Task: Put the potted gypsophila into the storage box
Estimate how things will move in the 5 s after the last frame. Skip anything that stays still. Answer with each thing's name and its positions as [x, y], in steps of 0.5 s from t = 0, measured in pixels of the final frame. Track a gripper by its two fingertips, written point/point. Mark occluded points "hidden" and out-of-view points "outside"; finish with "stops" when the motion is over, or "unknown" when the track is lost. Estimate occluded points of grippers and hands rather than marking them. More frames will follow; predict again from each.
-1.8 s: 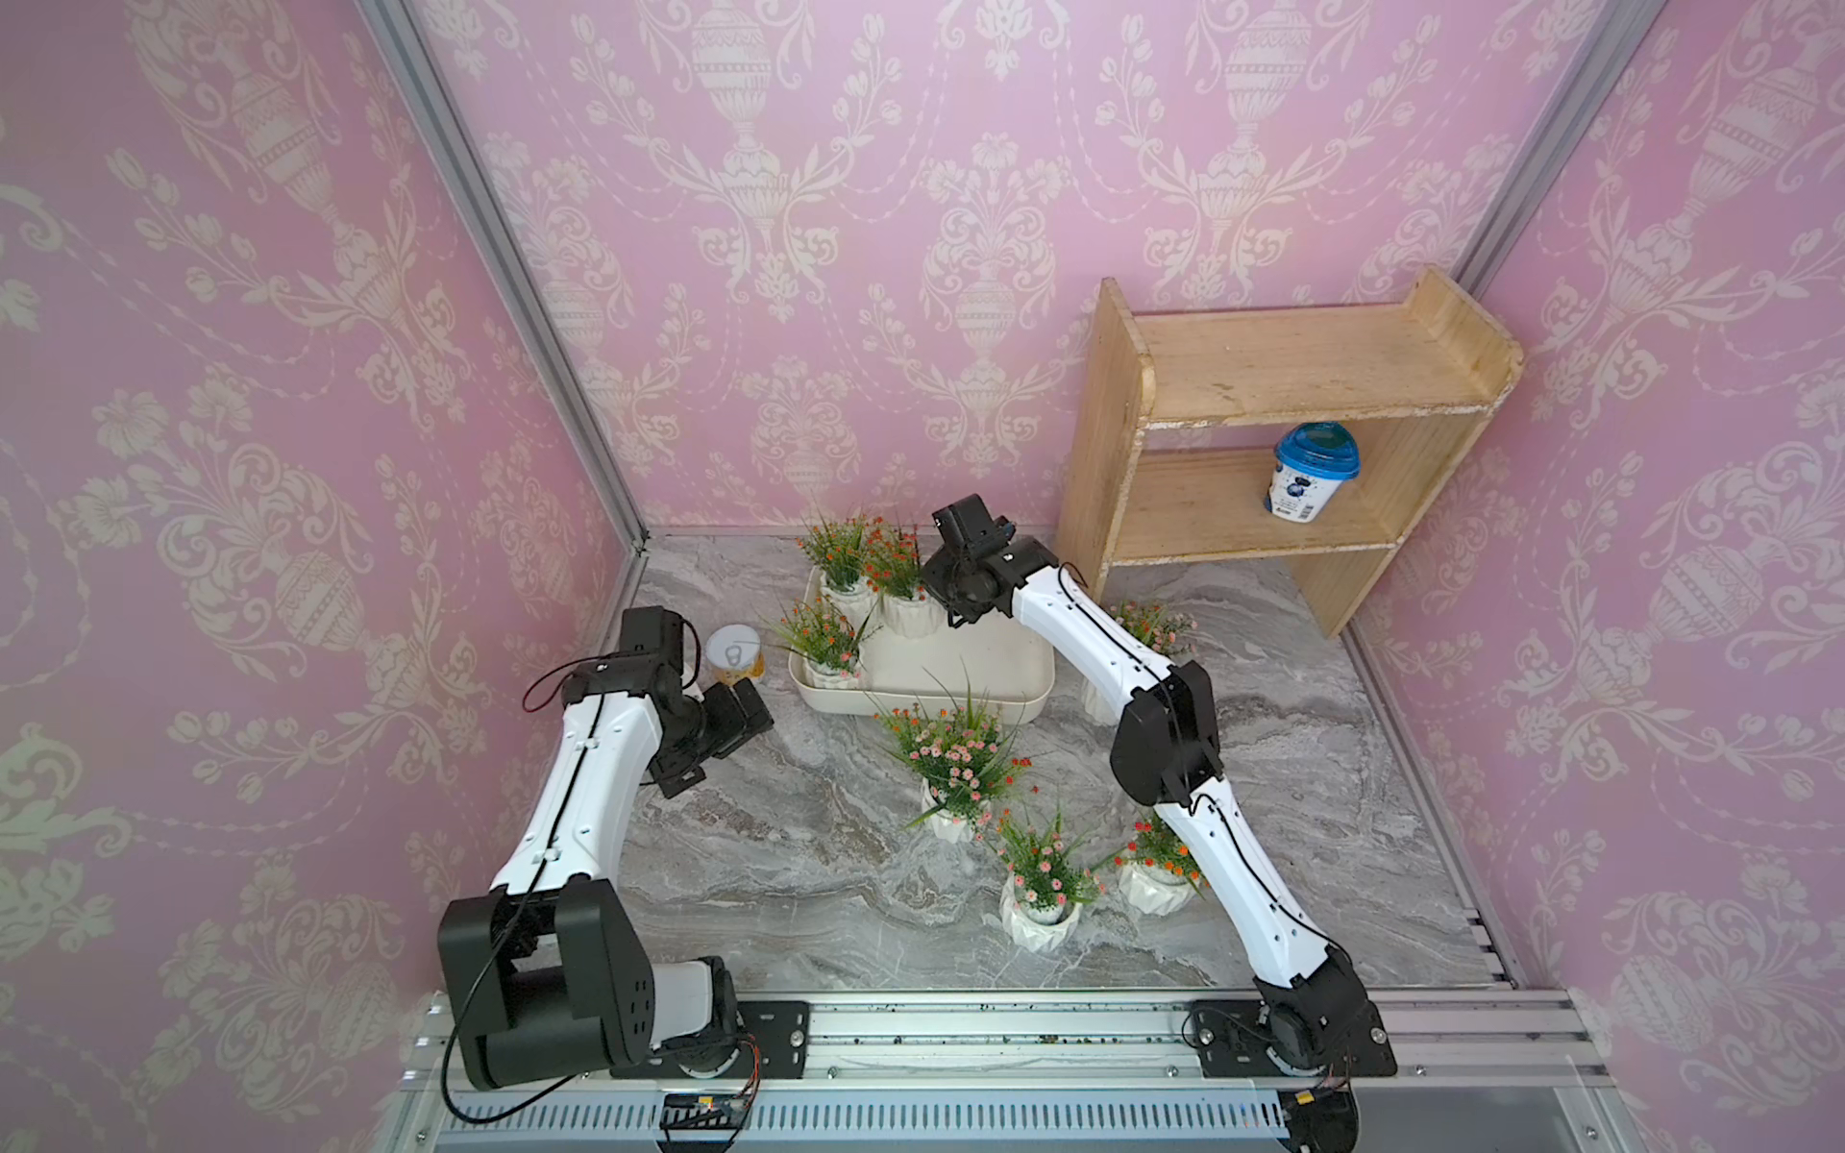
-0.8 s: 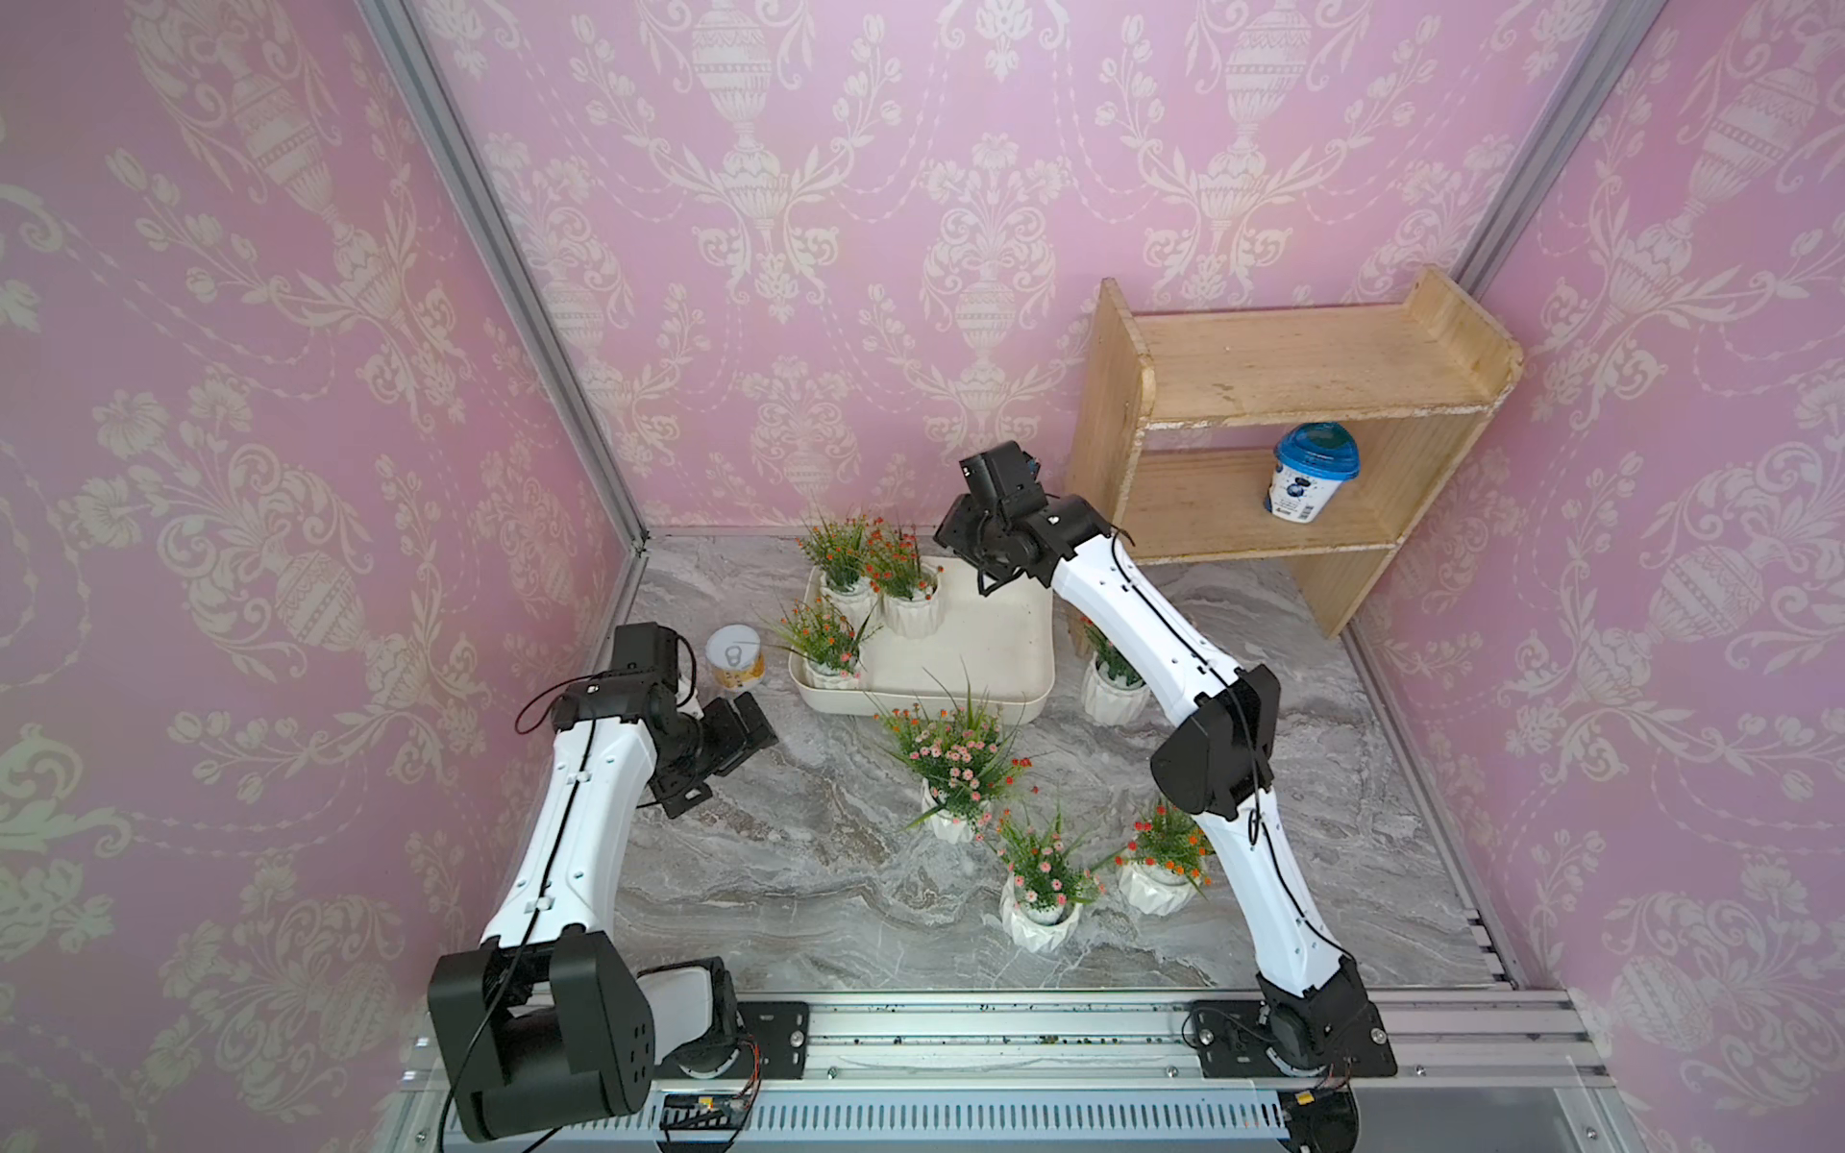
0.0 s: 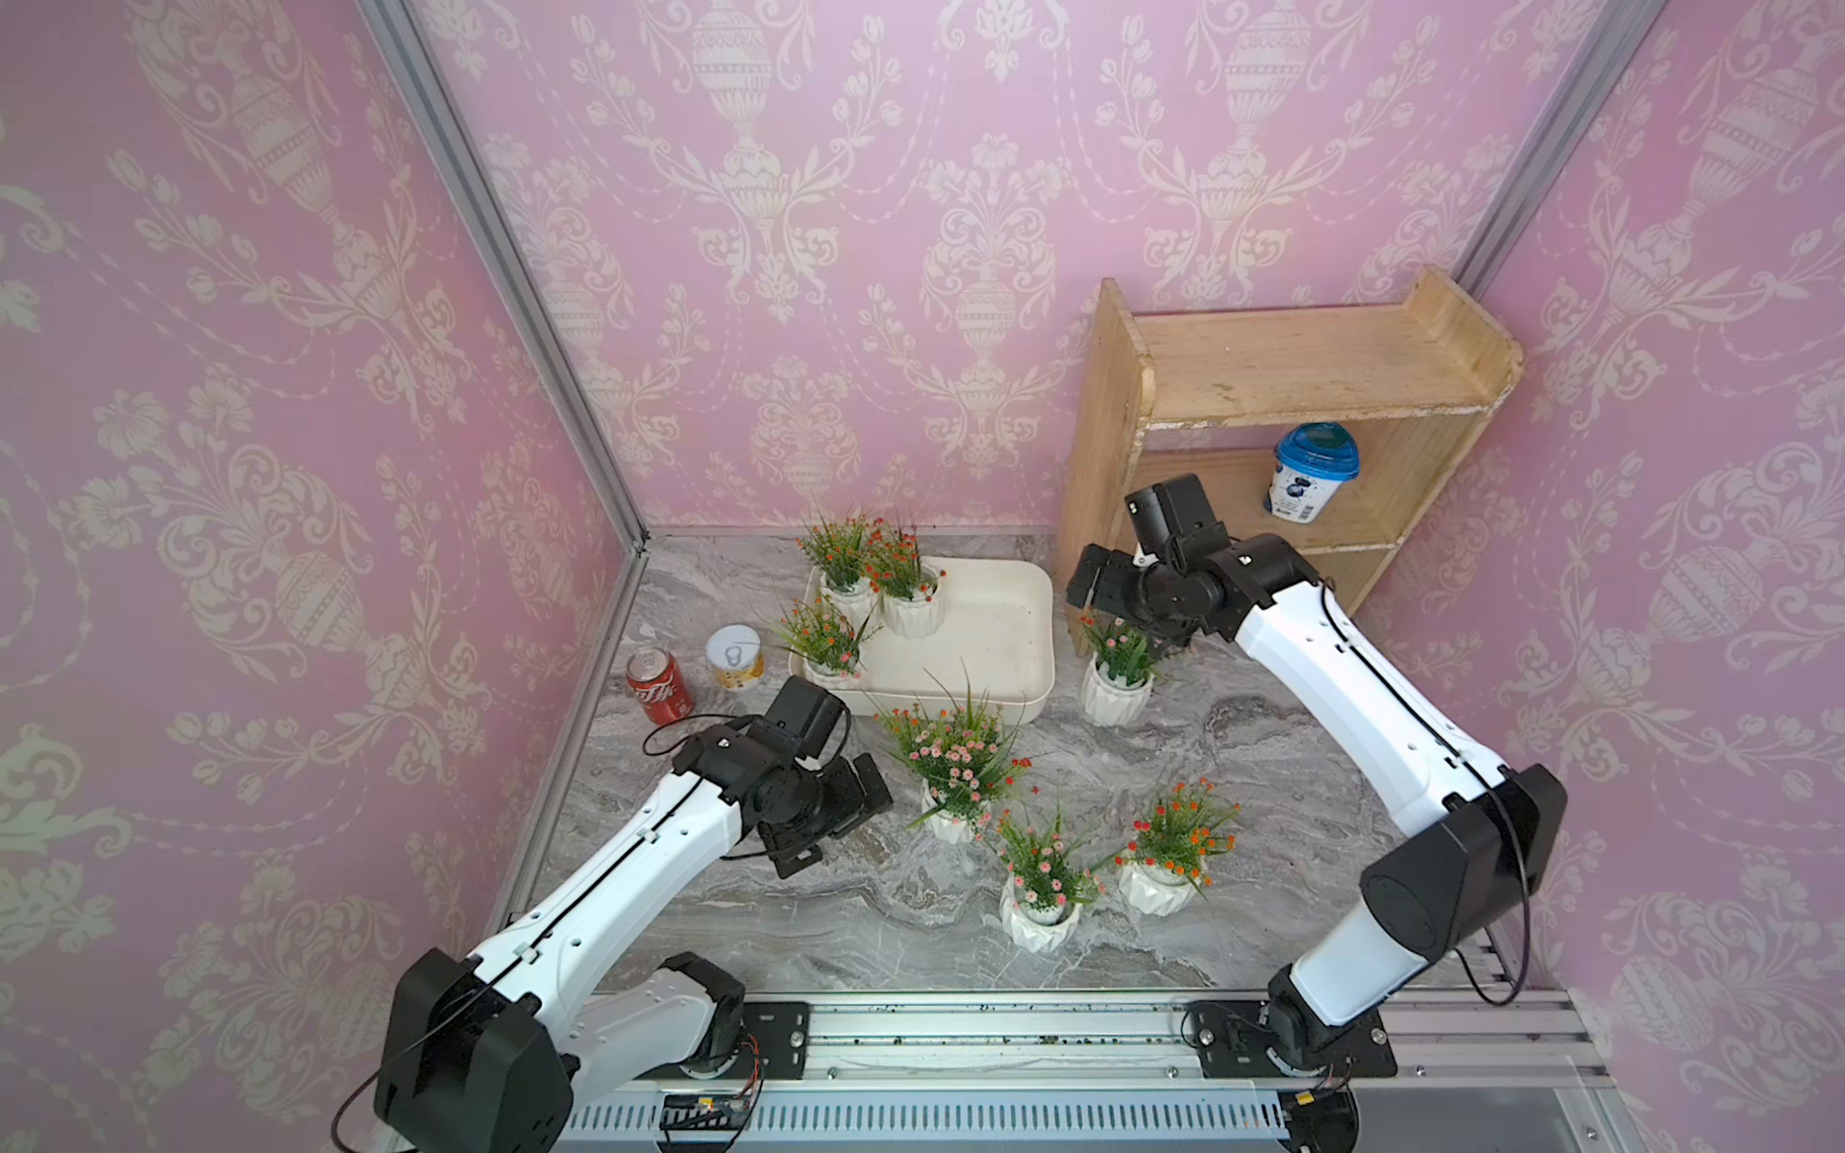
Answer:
potted pink gypsophila: [954, 775] [954, 775] [954, 775] [954, 775] [954, 775] [954, 775] [951, 775] [944, 778] [925, 765] [902, 706] [908, 641]
robot's left gripper: [823, 853]/[890, 806] [863, 829]/[931, 790] [880, 820]/[938, 790] [889, 803]/[933, 785] [901, 801]/[933, 791] [910, 798]/[931, 792] [917, 795]/[927, 792] [915, 795]/[922, 793] [890, 793]/[897, 791] [858, 731]/[865, 729] [865, 651]/[873, 649]
robot's right gripper: [1070, 587]/[1140, 615] [1148, 660]/[1220, 695] [1165, 678]/[1233, 717] [1160, 678]/[1228, 718] stops

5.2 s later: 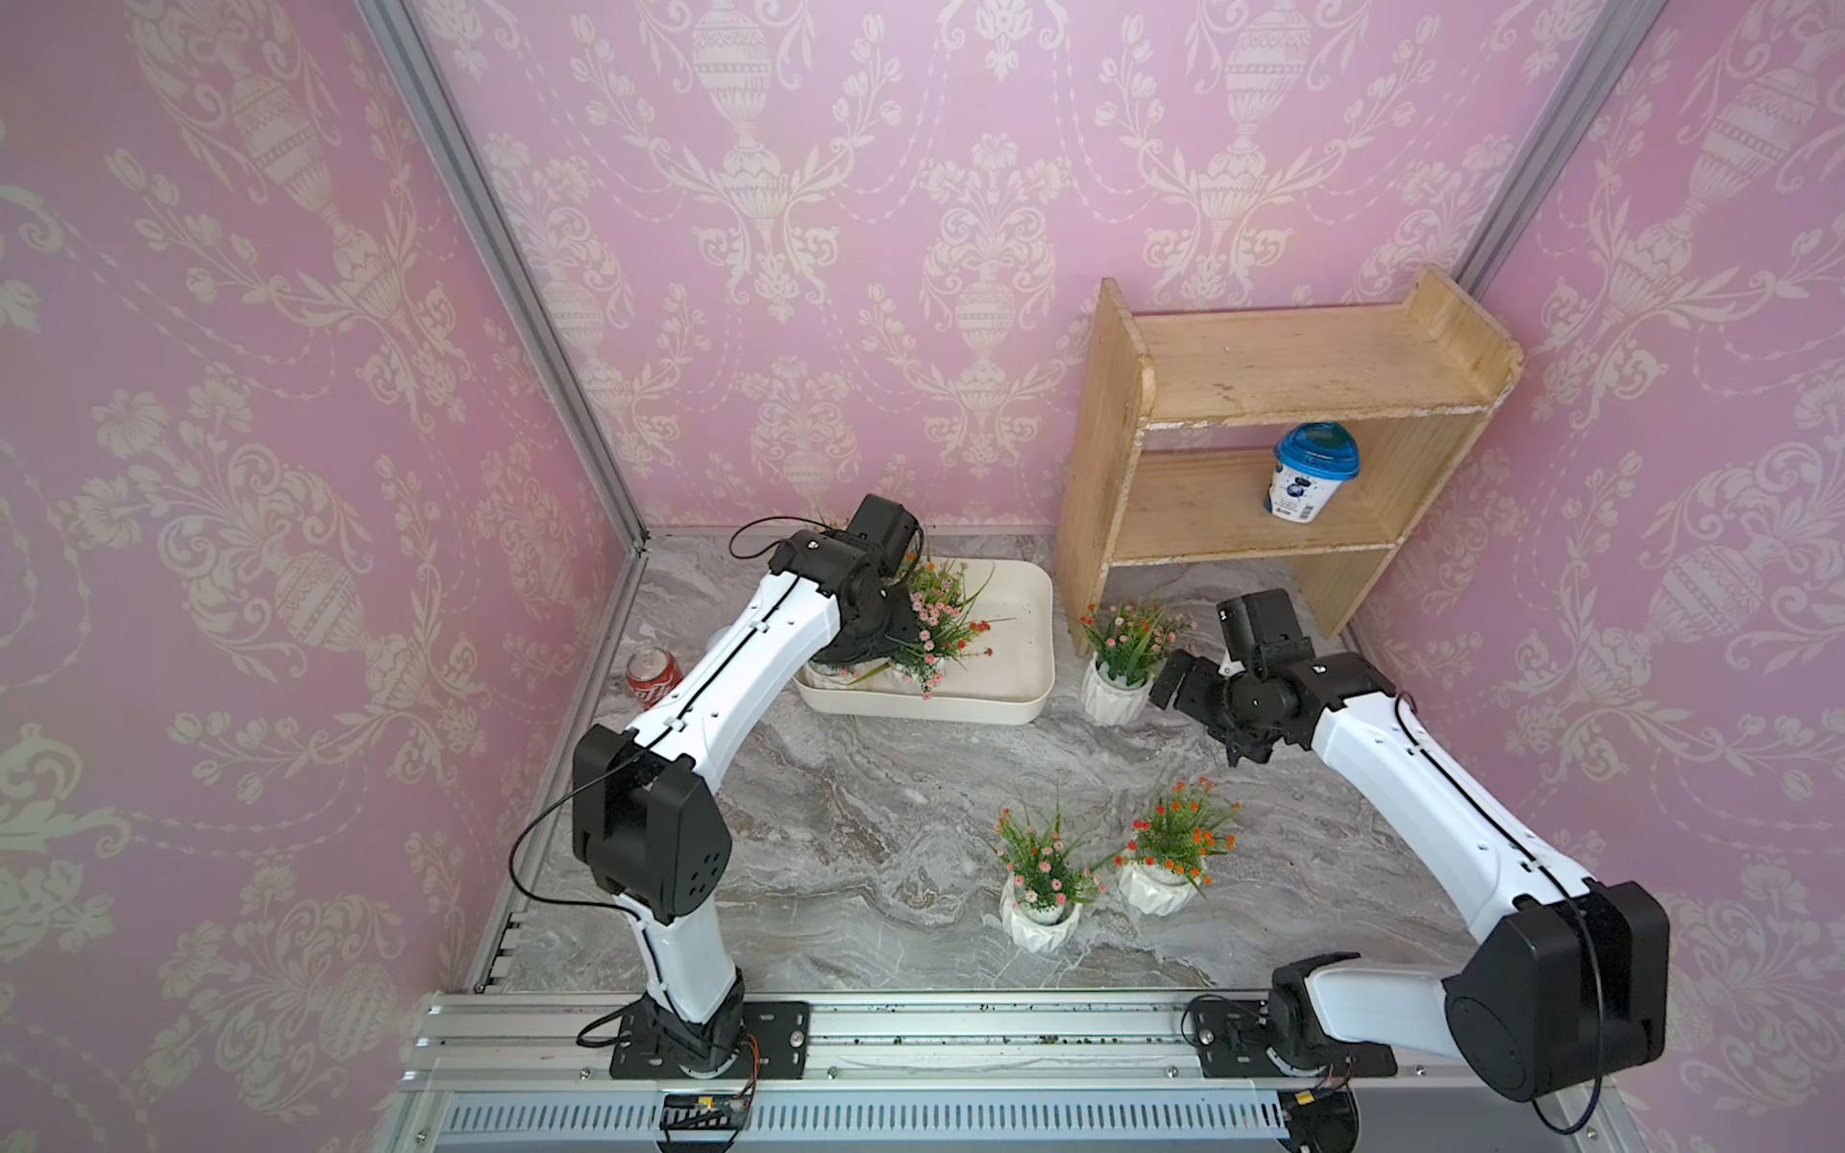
robot's left gripper: [880, 647]/[887, 645] [892, 642]/[899, 640] [876, 658]/[882, 656] [875, 667]/[882, 666] [876, 673]/[883, 672] [875, 674]/[883, 672] [865, 676]/[880, 673] [843, 673]/[879, 668] [812, 650]/[872, 637] [801, 673]/[880, 658] [873, 821]/[953, 830]
robot's right gripper: [1154, 690]/[1221, 729] [1156, 693]/[1224, 732] [1157, 693]/[1225, 732] [1157, 699]/[1225, 738] [1158, 703]/[1226, 742] [1159, 706]/[1226, 745] [1160, 705]/[1227, 745] [1160, 701]/[1227, 740] [1165, 687]/[1234, 724] [1199, 688]/[1269, 730] [1204, 681]/[1273, 724]

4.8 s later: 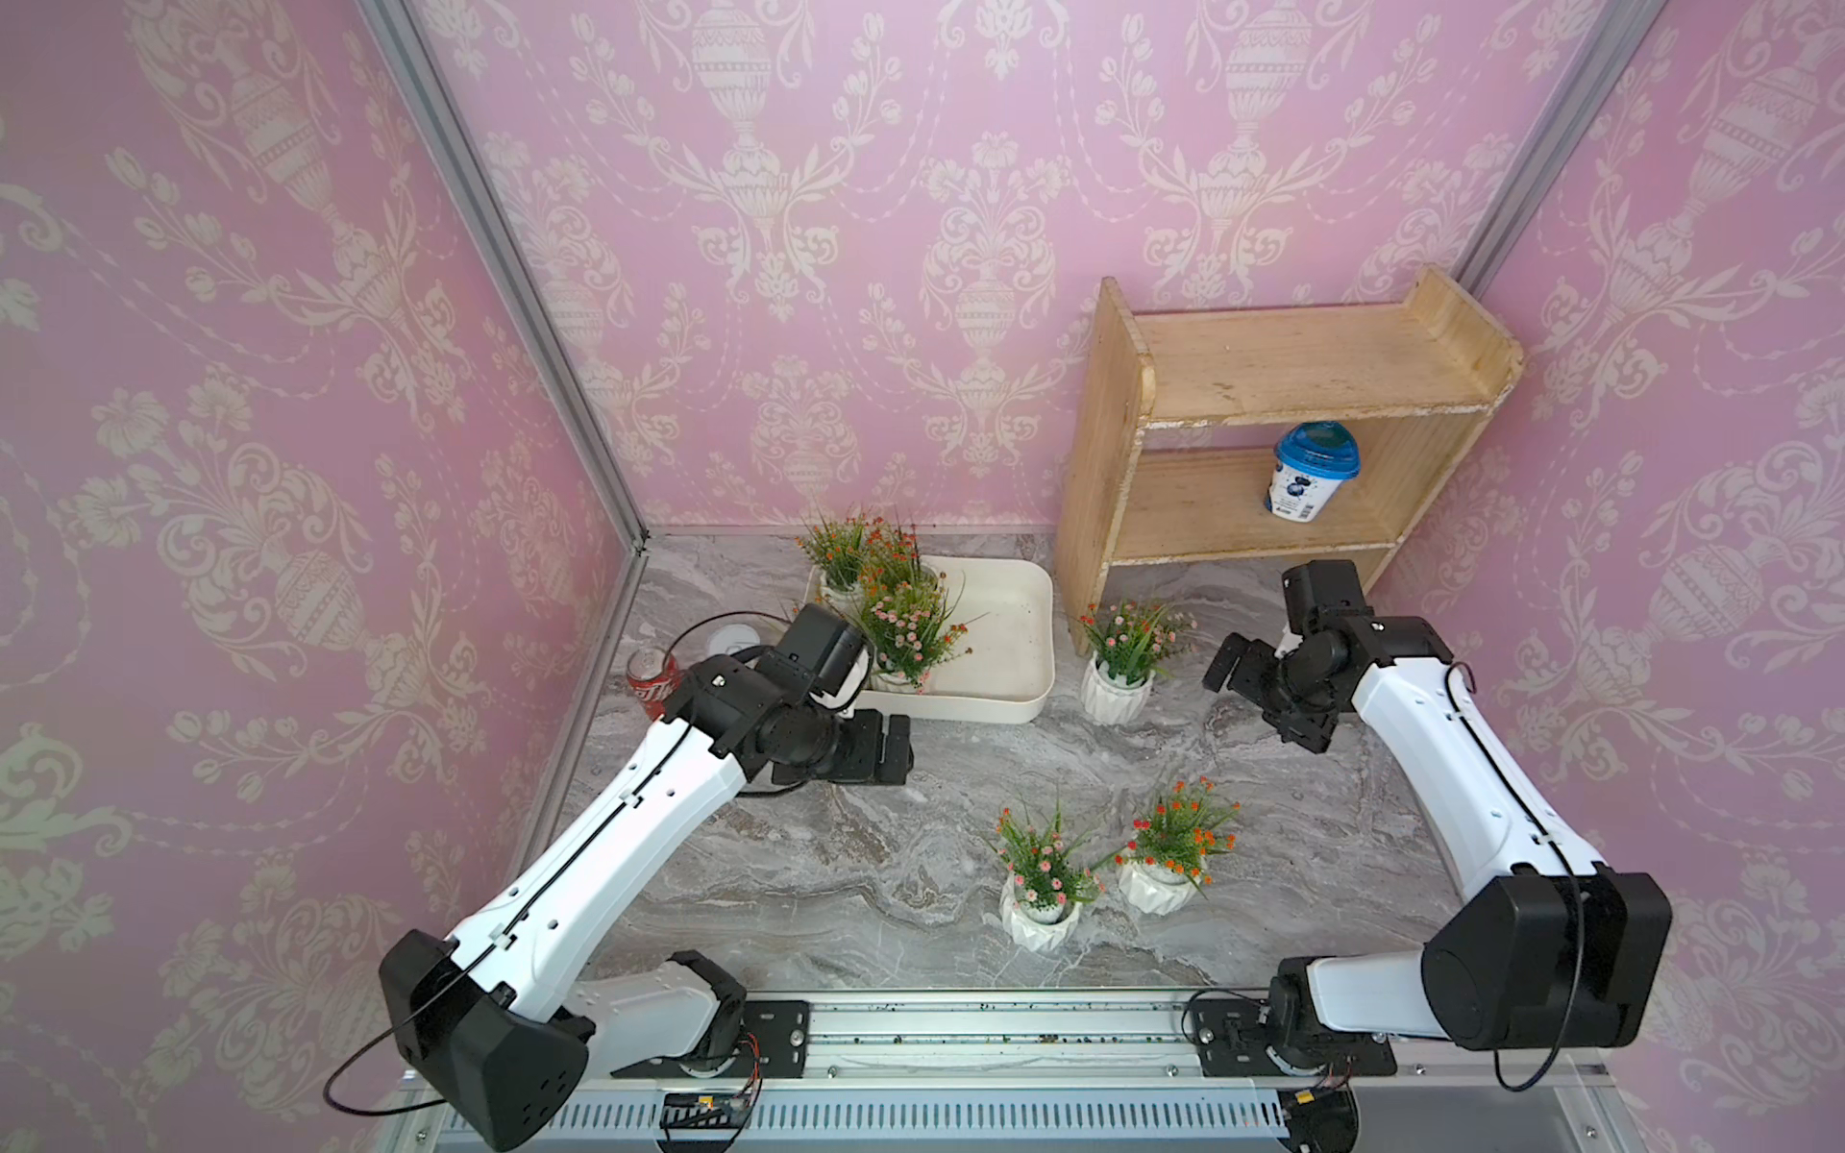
potted orange gypsophila: [1165, 853] [1165, 853] [1165, 853] [1165, 853] [1163, 853] [1162, 851] [1162, 850] [1160, 838] [1162, 817] [1164, 797] [1116, 681]
robot's left gripper: [831, 766]/[911, 765] [887, 839]/[965, 843] [887, 856]/[963, 856] [895, 851]/[970, 850] [893, 855]/[967, 852] [888, 847]/[961, 840] [883, 843]/[956, 832] [879, 845]/[950, 829] [879, 845]/[950, 828] [873, 831]/[943, 809] [853, 809]/[921, 780]
robot's right gripper: [1208, 684]/[1278, 727] [1205, 715]/[1276, 759] [1235, 792]/[1305, 843] [1240, 845]/[1304, 892] [1207, 857]/[1260, 893] [1195, 862]/[1238, 888] [1196, 853]/[1228, 872] [1190, 855]/[1212, 867] [1201, 861]/[1207, 864] [1203, 829]/[1209, 832] [1152, 688]/[1158, 690]

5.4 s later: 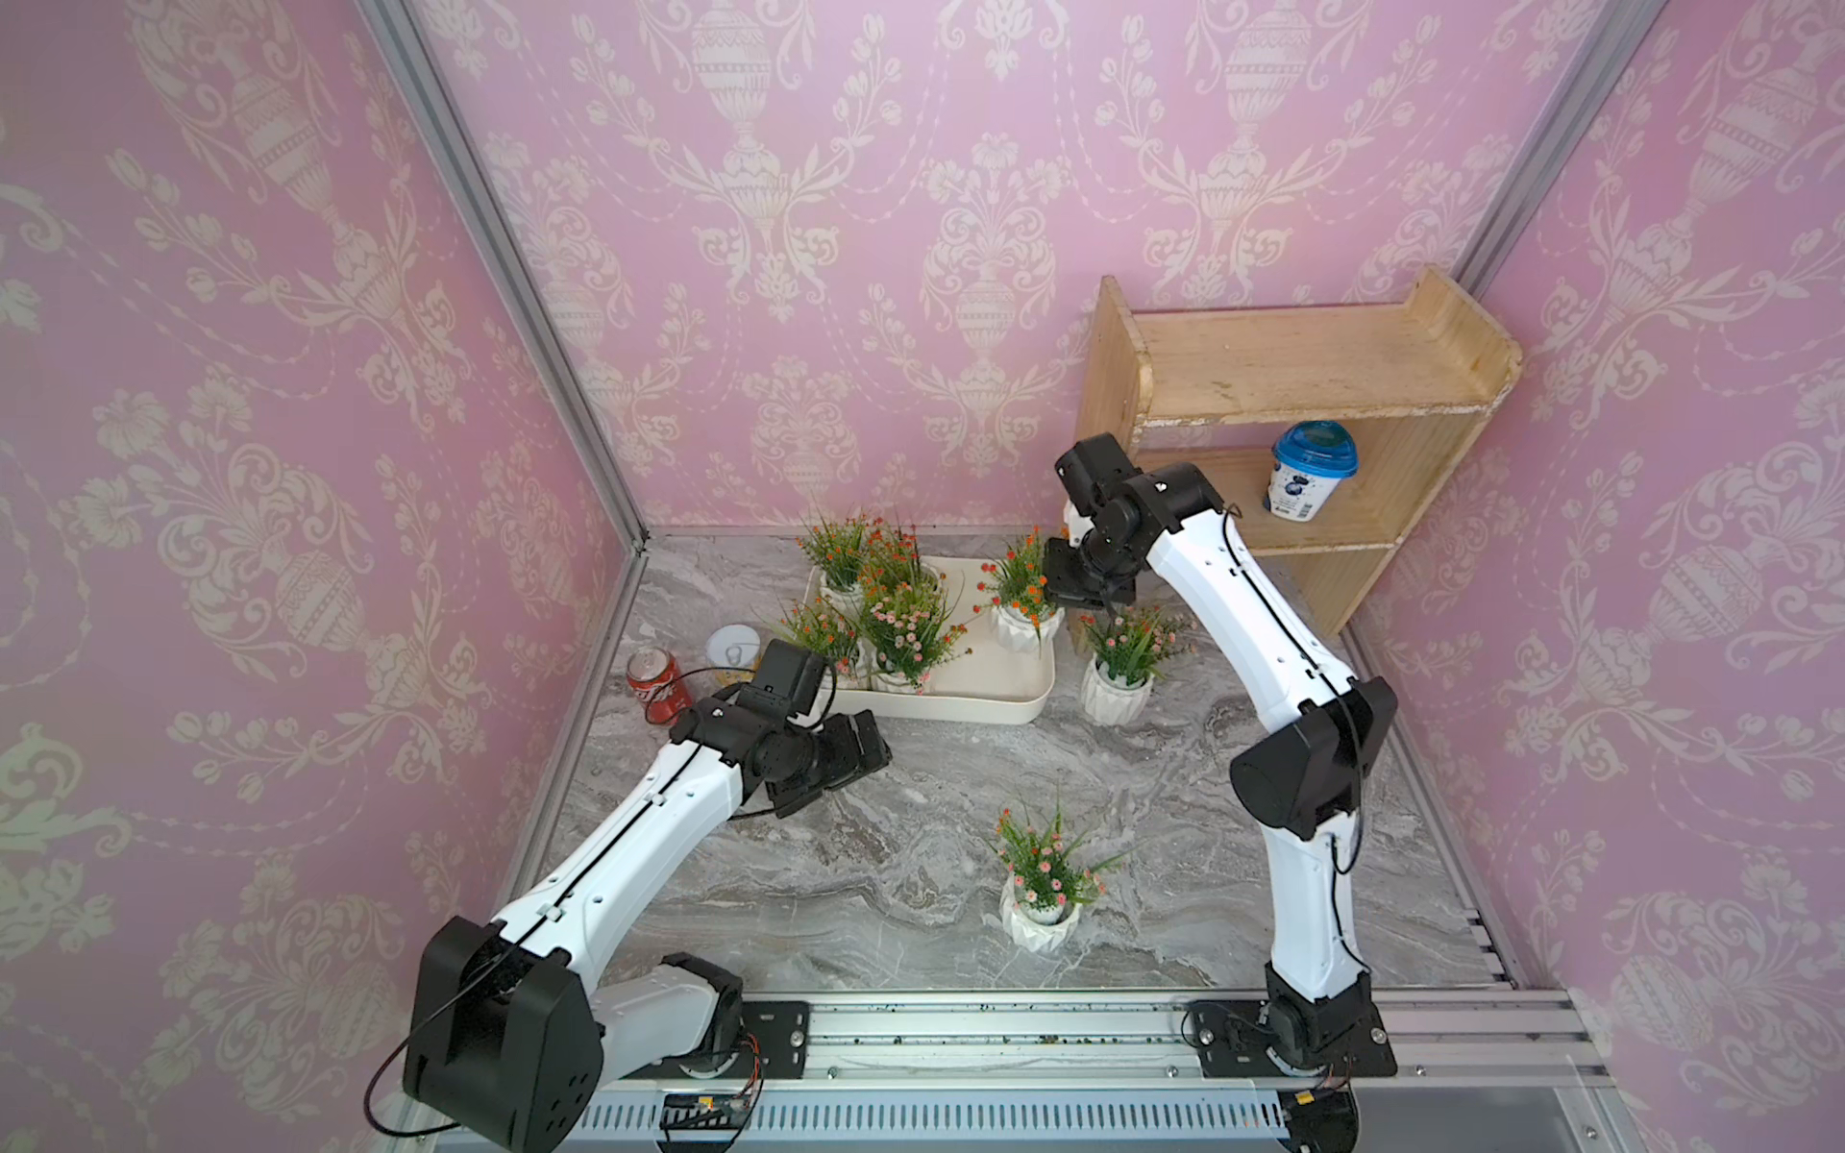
potted orange gypsophila: [1026, 591] [995, 579] [986, 576] stops
robot's left gripper: [823, 790]/[889, 756] [797, 777]/[862, 739] [783, 782]/[847, 742] [773, 788]/[837, 746] [770, 791]/[834, 750] [768, 789]/[832, 747] [763, 805]/[829, 763] [833, 844]/[908, 829] [898, 853]/[977, 859] [938, 860]/[1017, 875] [954, 869]/[1028, 888]
robot's right gripper: [1058, 600]/[1064, 600] [1025, 593]/[1030, 595] [999, 589]/[1004, 591] [996, 593]/[1000, 596] [994, 598]/[999, 600] [981, 586]/[996, 596] [981, 564]/[1021, 587] [1020, 541]/[1090, 570] [1155, 640]/[1231, 673] [1197, 677]/[1270, 717] [1195, 686]/[1265, 728]

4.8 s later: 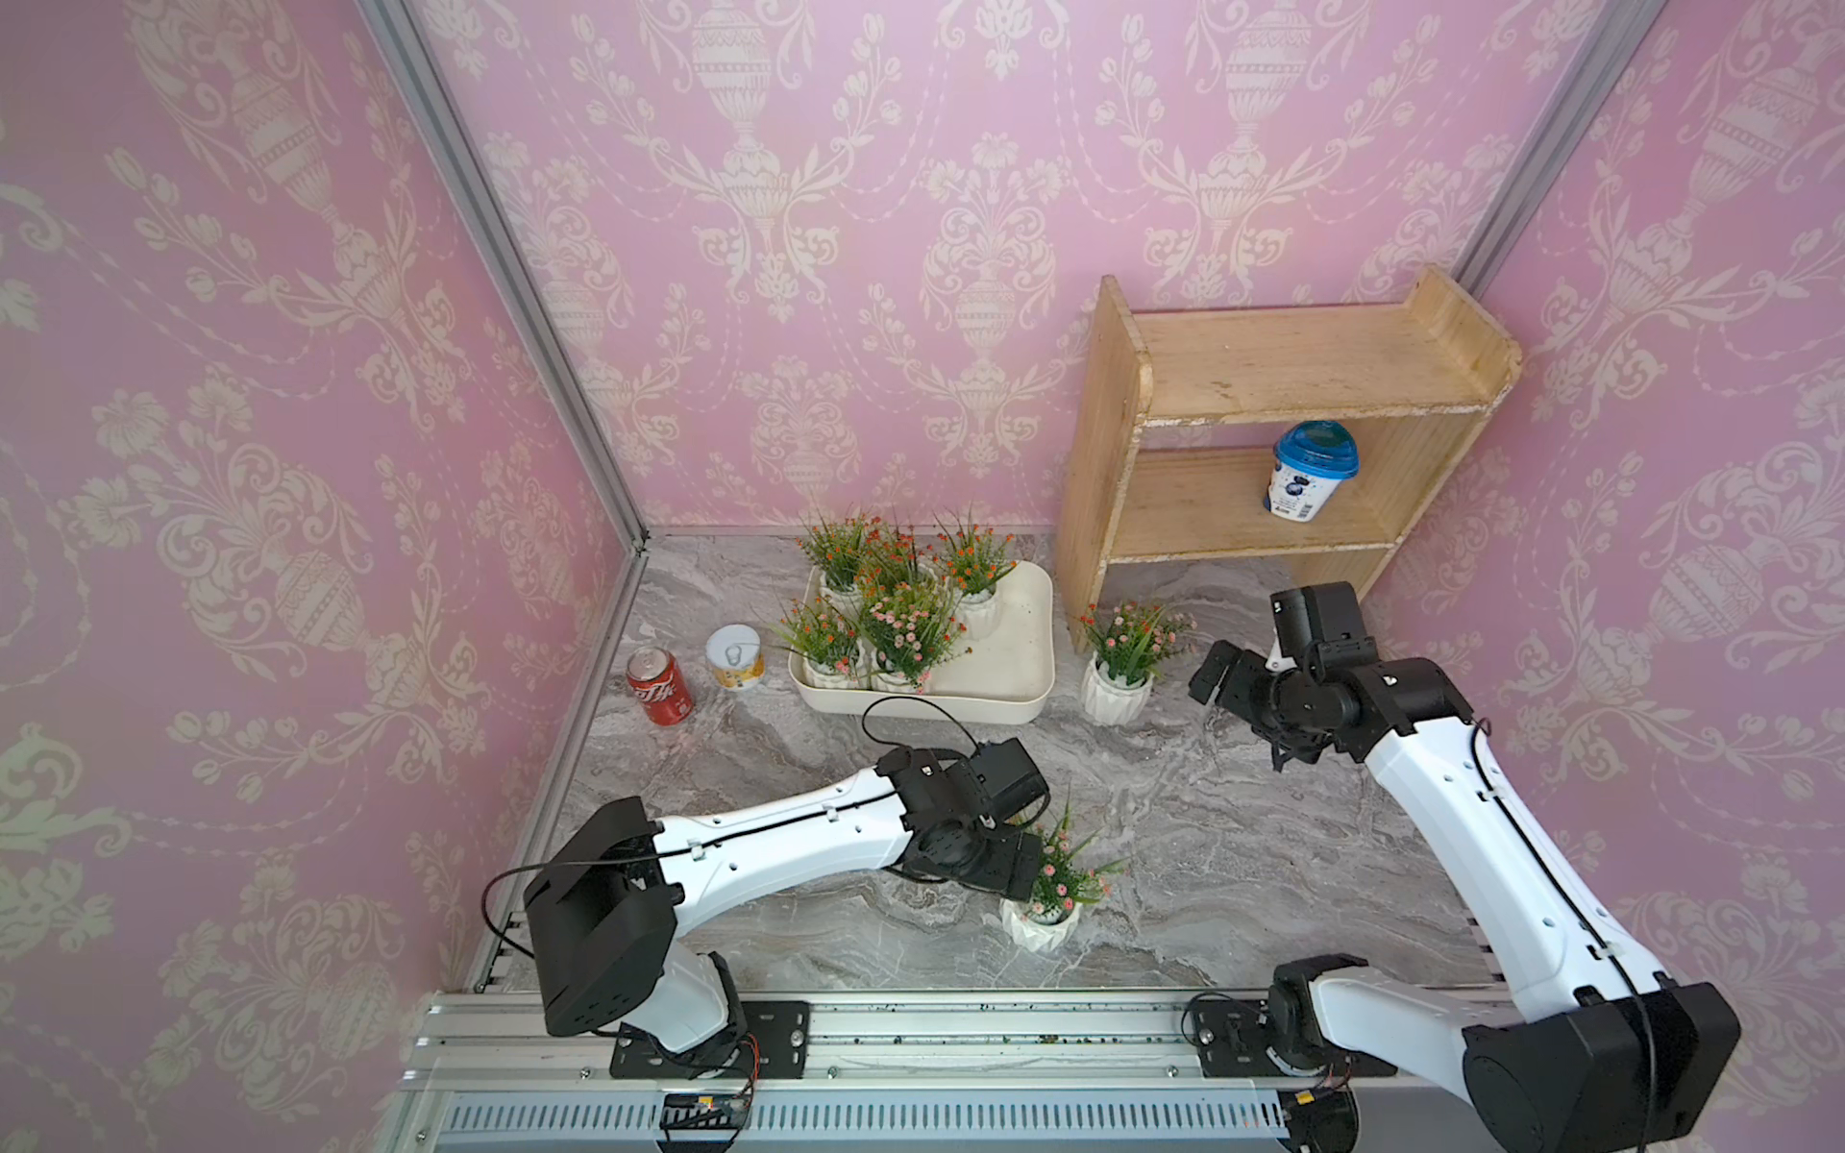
potted pink gypsophila: [1044, 888] [1044, 891] [1036, 890] [1029, 888] [1023, 878] [1004, 841] [997, 774] [1018, 684] [1031, 640] [1014, 639] [987, 654]
robot's left gripper: [949, 865]/[1025, 883] [959, 872]/[1023, 891] [980, 874]/[1012, 884] [993, 874]/[1006, 878] [990, 868]/[998, 871] [966, 824]/[974, 825] [931, 793]/[938, 794] [969, 679]/[977, 681] [1003, 623]/[1010, 624] [979, 630]/[985, 631] [956, 652]/[962, 653]
robot's right gripper: [1194, 681]/[1266, 722] [1200, 693]/[1269, 738] [1202, 705]/[1271, 751] [1206, 703]/[1273, 750] [1206, 706]/[1273, 753] [1196, 704]/[1260, 751] [1194, 702]/[1257, 749] [1200, 699]/[1263, 747] [1215, 701]/[1278, 751] stops

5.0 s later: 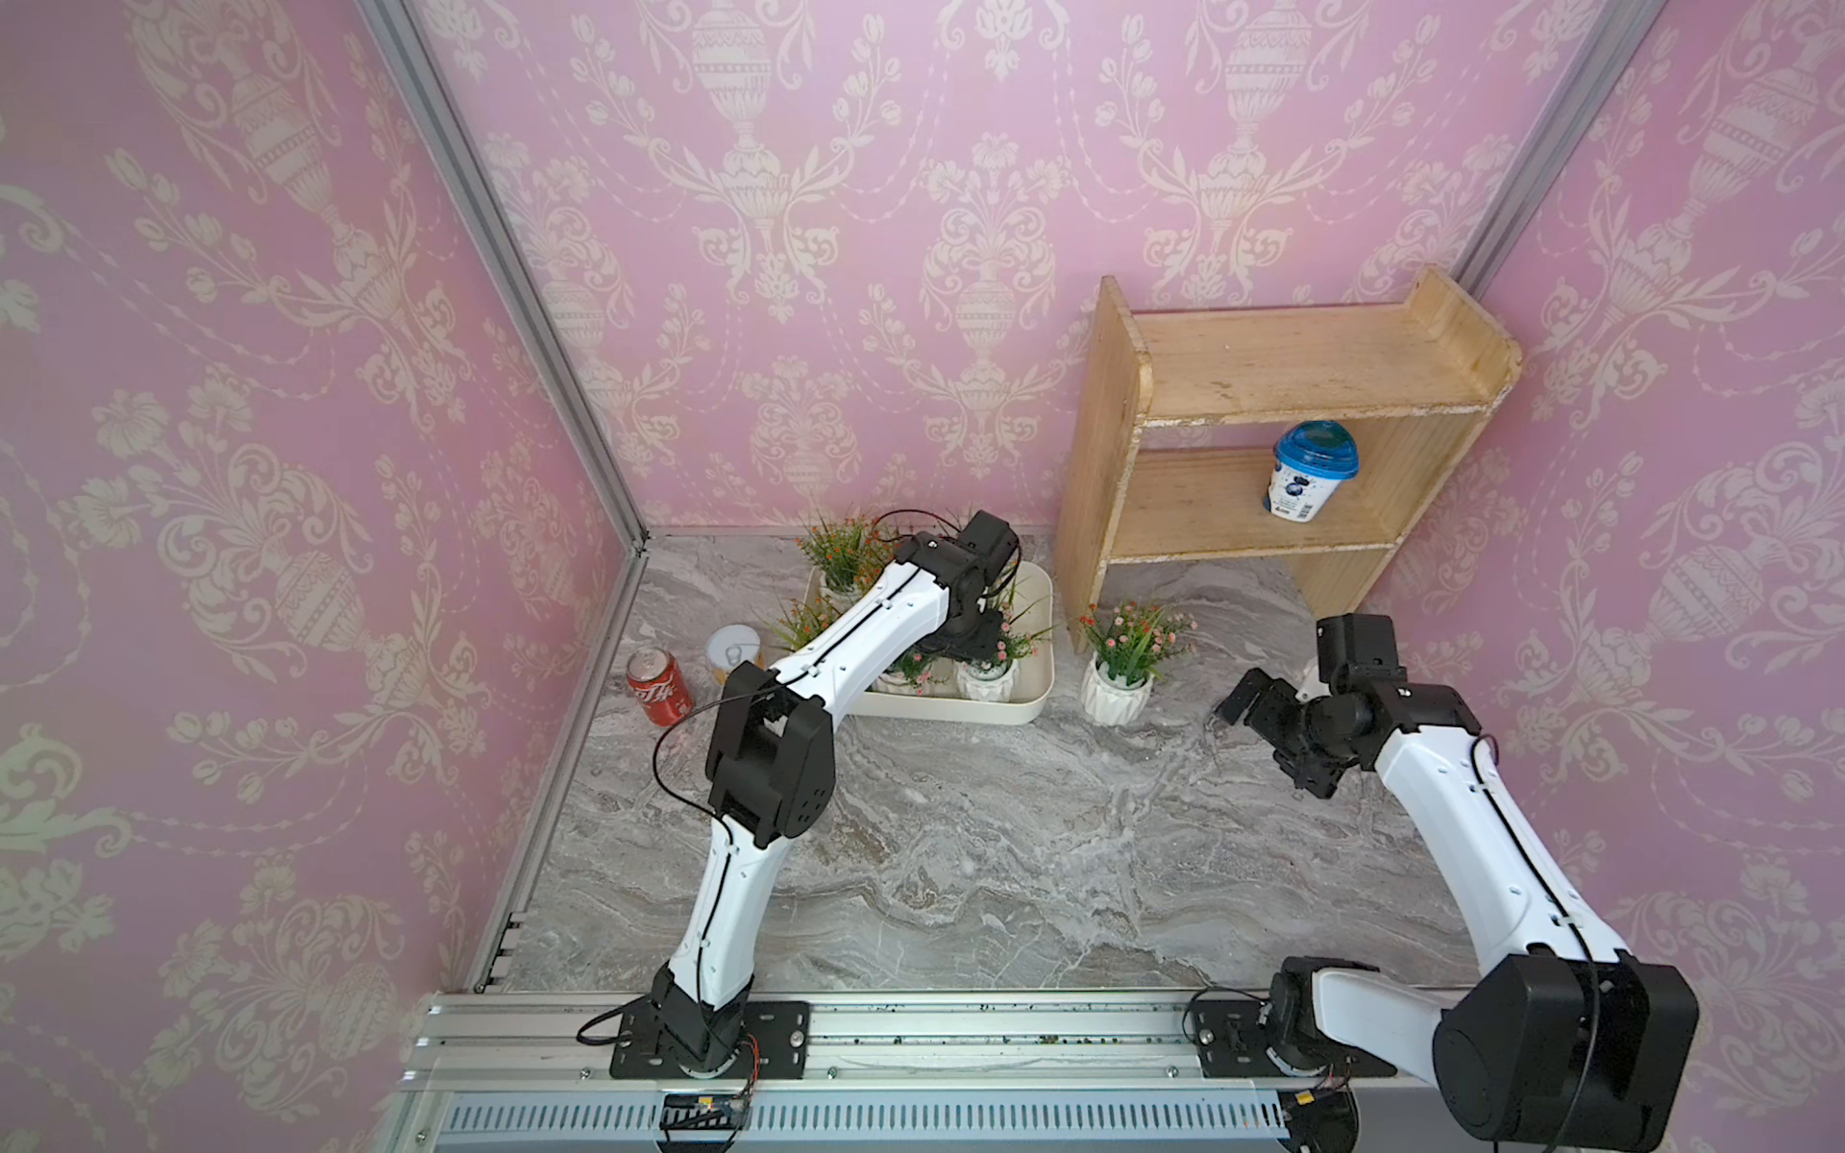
robot's left gripper: [957, 650]/[964, 652] [943, 660]/[949, 661] [942, 663]/[948, 664] [938, 662]/[947, 664] [931, 659]/[946, 662] [912, 633]/[943, 639] [853, 636]/[929, 642] [754, 673]/[832, 654] [734, 710]/[809, 683] stops
robot's right gripper: [1219, 711]/[1281, 763] [1218, 715]/[1280, 767] [1217, 716]/[1278, 768] [1217, 716]/[1278, 768] [1215, 720]/[1277, 773] [1213, 722]/[1275, 774] [1196, 714]/[1253, 766] [1182, 704]/[1231, 757] [1149, 688]/[1196, 735] [1142, 685]/[1179, 721] [1141, 680]/[1171, 705]

